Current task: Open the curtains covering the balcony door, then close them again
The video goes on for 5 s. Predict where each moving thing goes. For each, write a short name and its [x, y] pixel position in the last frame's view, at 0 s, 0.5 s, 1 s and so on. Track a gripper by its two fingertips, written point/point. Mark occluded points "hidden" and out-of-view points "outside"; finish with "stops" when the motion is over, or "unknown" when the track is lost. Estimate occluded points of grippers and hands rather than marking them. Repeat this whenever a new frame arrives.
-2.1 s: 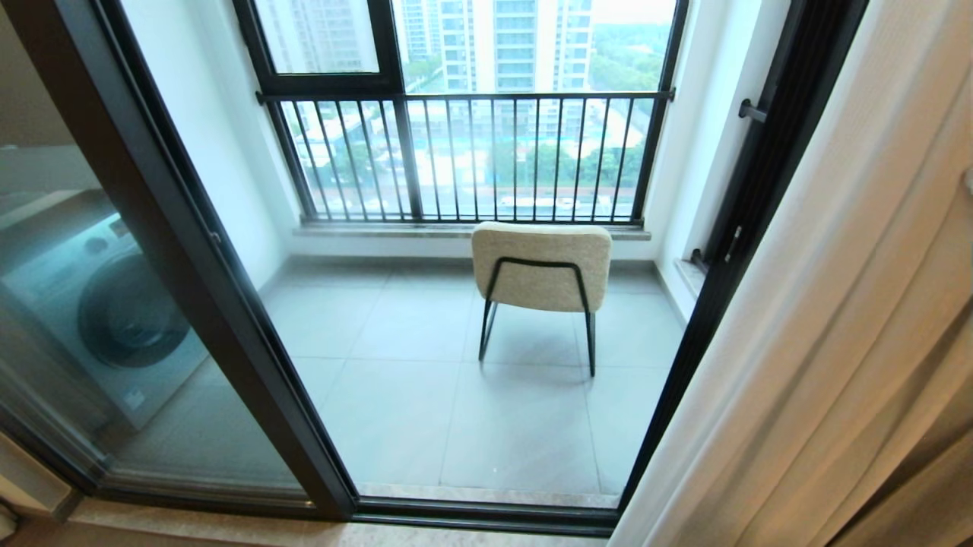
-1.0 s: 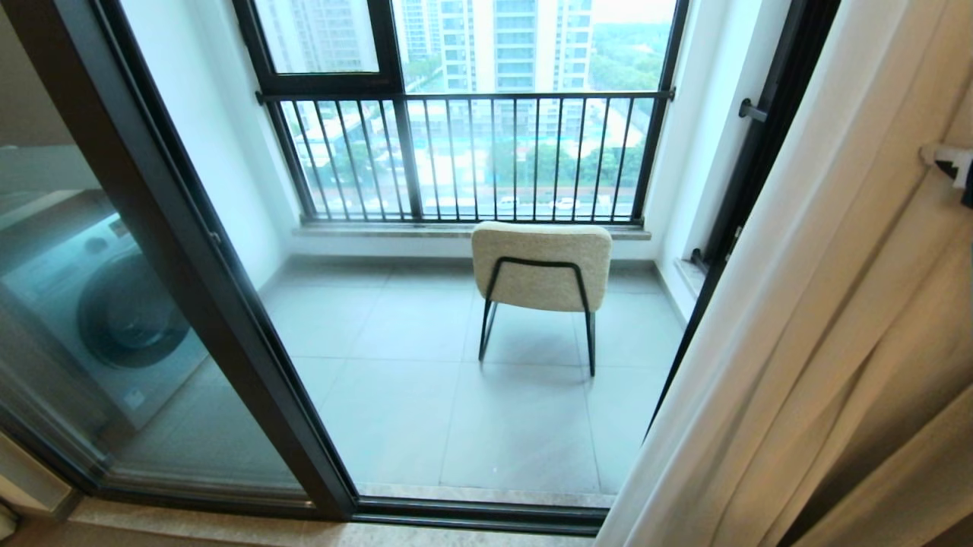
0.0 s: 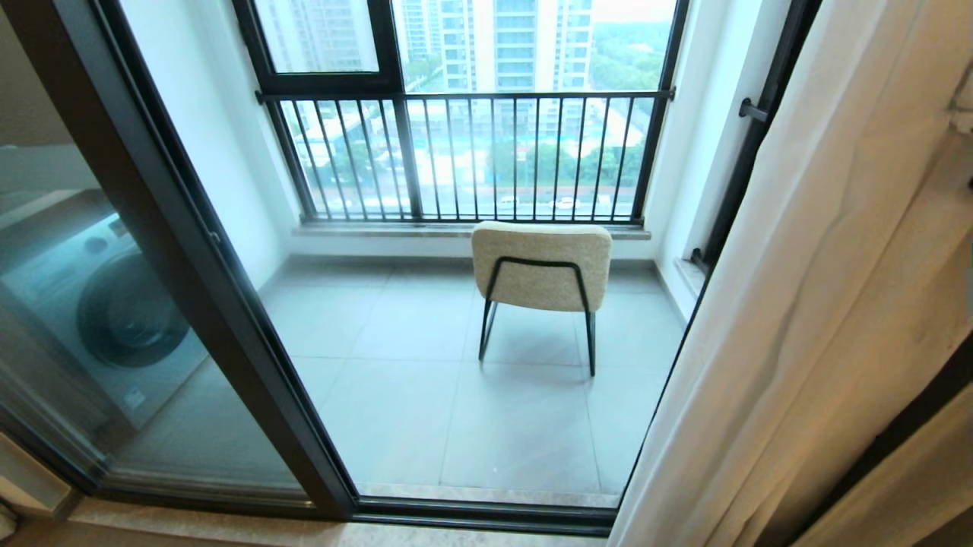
sheer white curtain: [830, 319] [810, 302] [799, 297] [777, 286] [762, 281] [764, 285] [775, 289] [787, 292] [791, 295] stops
right gripper: [949, 109]/[967, 91] [919, 78]/[930, 68] [887, 43]/[897, 35] [827, 21]/[836, 14] [781, 17]/[790, 10] [786, 27]/[795, 19] [793, 33]/[802, 25] [800, 38]/[809, 31] [804, 47]/[813, 39] [808, 56]/[817, 49] [811, 66]/[821, 58]

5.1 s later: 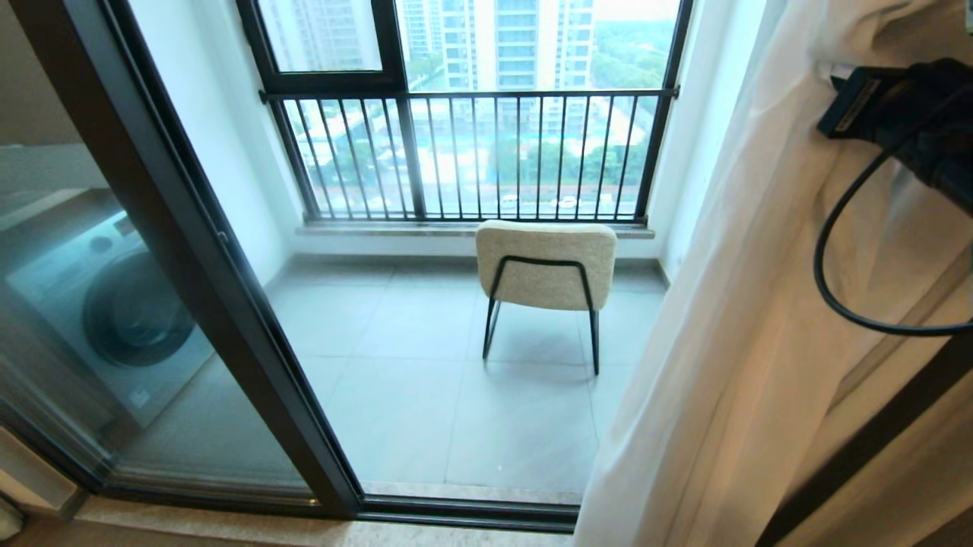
sheer white curtain: [797, 299] [804, 301] [811, 304] [811, 308] [810, 313] [810, 316] [802, 315] [800, 316] [804, 314] [802, 309] [791, 300]
right gripper: [812, 67]/[821, 59] [815, 60]/[824, 53] [819, 54]/[827, 46] [818, 50]/[826, 43] [817, 47]/[825, 40] [816, 45]/[824, 37] [811, 36]/[820, 28] [804, 39]/[813, 32] [804, 39]/[813, 32] [789, 38]/[799, 31] [744, 32]/[753, 25]

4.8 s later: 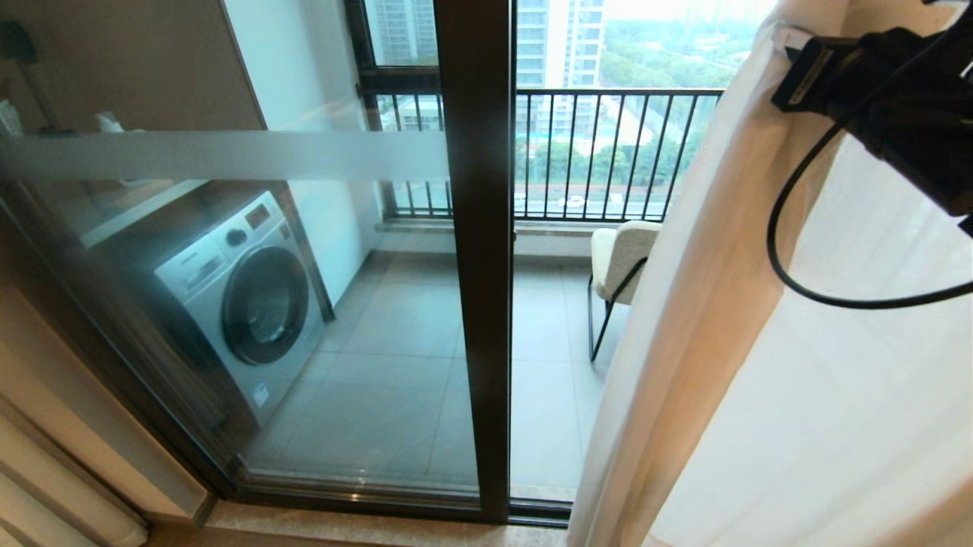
sheer white curtain: [797, 304] [781, 295] [766, 286] [742, 278] [718, 273] [695, 270] [676, 267] [656, 264] [645, 263] [633, 262] [656, 264]
right gripper: [772, 36]/[781, 29] [702, 25]/[712, 18] [632, 14]/[642, 8] [554, 9]/[563, 4] [478, 23]/[487, 18] [407, 64]/[417, 58] [348, 84]/[358, 78] [294, 107]/[305, 102] [274, 125]/[288, 120] [254, 143]/[272, 137] [245, 146]/[304, 129]

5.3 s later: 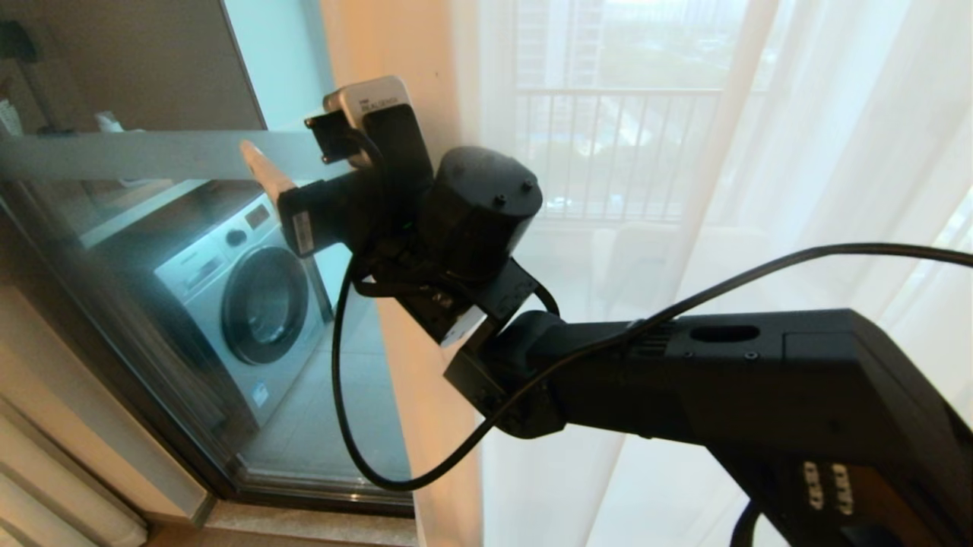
sheer white curtain: [677, 266] [711, 270] [724, 270] [721, 270] [708, 267] [697, 266] [697, 266] [698, 267] [699, 267] stops
right gripper: [243, 143]/[335, 119] [252, 102]/[356, 77] [330, 87]/[423, 60] [474, 117]/[511, 103] [654, 239]/[666, 228] [819, 335]/[830, 328] outside outside outside outside outside

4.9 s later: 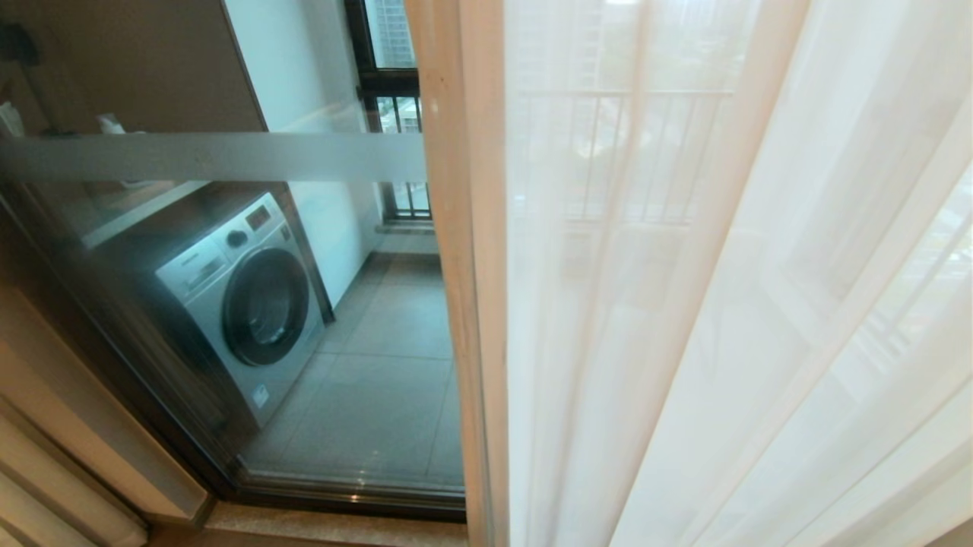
sheer white curtain: [707, 267] [705, 267] [701, 267] [729, 272] [767, 280] [799, 291] [828, 311] [855, 340] [877, 366] [887, 390] [890, 398]

